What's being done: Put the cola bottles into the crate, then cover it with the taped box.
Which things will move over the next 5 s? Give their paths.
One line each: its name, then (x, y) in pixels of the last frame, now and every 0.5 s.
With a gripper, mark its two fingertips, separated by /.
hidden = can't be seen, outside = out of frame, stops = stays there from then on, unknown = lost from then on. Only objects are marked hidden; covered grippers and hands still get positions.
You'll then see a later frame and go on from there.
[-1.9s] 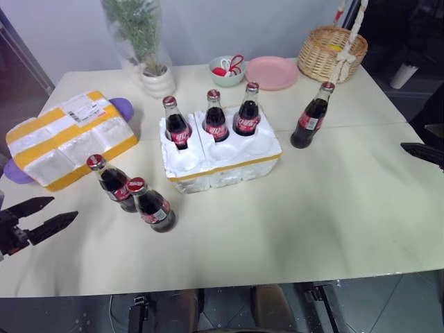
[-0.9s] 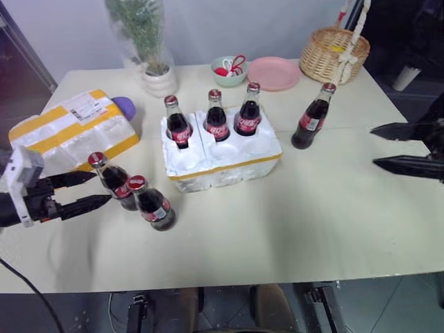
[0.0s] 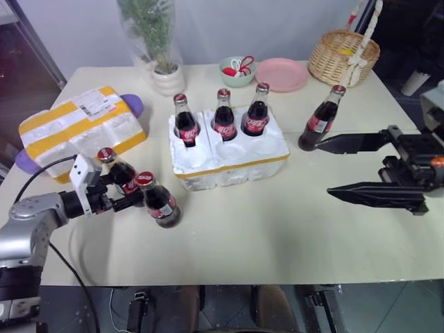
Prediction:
glass cola bottle: (125, 181) (120, 181) (147, 138) (175, 112) (179, 125) (188, 146) stops
glass cola bottle: (157, 203) (157, 203) (157, 203) (157, 203) (157, 203) (157, 203) (157, 203) (157, 203) (157, 203) (166, 196) (182, 163)
left gripper: (133, 173)/(148, 194) (134, 171)/(142, 187) (164, 132)/(171, 148) (193, 108)/(198, 125) (191, 119)/(197, 140) (182, 131)/(190, 160) (141, 140)/(145, 169) (137, 176)/(142, 209) (160, 187)/(169, 218) (177, 184)/(184, 209) (195, 158)/(203, 179)
right gripper: (315, 146)/(327, 190) (311, 150)/(320, 193) (309, 153)/(314, 194) (311, 157)/(311, 195) (312, 158)/(310, 196) (305, 160)/(306, 200) (296, 164)/(301, 206) (292, 160)/(300, 202) (291, 157)/(298, 197) (290, 157)/(295, 195) (287, 157)/(290, 195)

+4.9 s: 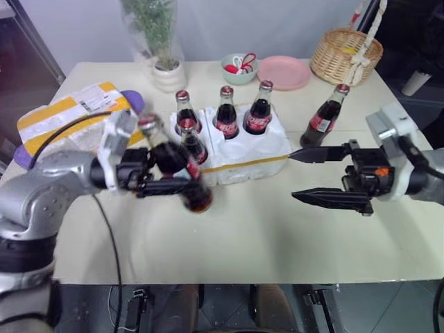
glass cola bottle: (178, 166) (198, 148) (205, 131) (212, 115) (221, 115) (225, 124) (234, 137) (244, 137) (239, 139) (234, 141) (234, 141)
left gripper: (191, 161)/(199, 183) (211, 144)/(220, 163) (219, 127)/(230, 144) (225, 109)/(237, 123) (232, 109)/(245, 123) (238, 117)/(250, 132) (248, 130)/(260, 147) (258, 129)/(271, 146) (249, 127)/(265, 146) (240, 125)/(259, 146) (226, 102)/(244, 126)
right gripper: (288, 156)/(291, 194) (285, 159)/(287, 197) (283, 160)/(284, 198) (283, 163)/(284, 201) (283, 165)/(284, 201) (284, 164)/(283, 201) (283, 164)/(282, 200) (285, 163)/(283, 200) (287, 162)/(284, 199) (289, 162)/(285, 198) (309, 148)/(297, 177)

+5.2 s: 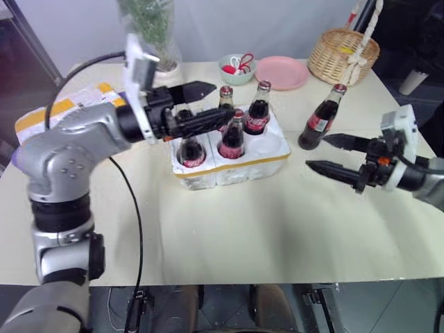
glass cola bottle: (318, 119) (318, 119) (316, 118) (315, 116) (324, 92) (281, 102) (264, 121) (258, 136) (263, 136) stops
left gripper: (216, 87)/(235, 112) (173, 105)/(180, 136) (153, 115)/(161, 145) (146, 119)/(155, 149) (148, 119)/(157, 150) (147, 123)/(157, 152) (147, 126)/(157, 156) (128, 136)/(140, 165) (38, 166)/(52, 186) (6, 169)/(17, 185) (20, 151)/(30, 168)
right gripper: (323, 138)/(305, 162) (338, 123)/(314, 133) (326, 117)/(304, 125) (319, 114)/(300, 121) (325, 92)/(307, 99) (279, 101)/(264, 116) (265, 114)/(251, 132) (274, 121)/(260, 140) (325, 107)/(310, 131) (353, 93)/(337, 118) (366, 83)/(348, 108)

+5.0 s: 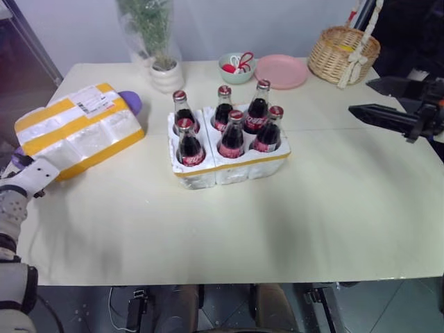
white foam box with yellow tape: (79, 135) (75, 125) (81, 111) (89, 128) (96, 136) (101, 136) (99, 127) (85, 93) (202, 47) (227, 78) (224, 97)
left gripper: (20, 151)/(30, 168) (15, 144)/(23, 156) (17, 135)/(24, 146) (23, 149)/(31, 160) (25, 163)/(43, 169) (25, 160)/(51, 167) (35, 150)/(48, 157) (12, 114)/(21, 126) (114, 51)/(121, 65) (149, 74)/(153, 87) (128, 106)/(136, 132)
right gripper: (366, 83)/(348, 108) (366, 97)/(351, 126) (362, 108)/(349, 138) (355, 109)/(341, 141) (357, 121)/(347, 151) (359, 121)/(347, 153) (361, 118)/(346, 149) (365, 114)/(350, 146) (343, 117)/(330, 146) (345, 117)/(330, 145) (341, 118)/(328, 145)

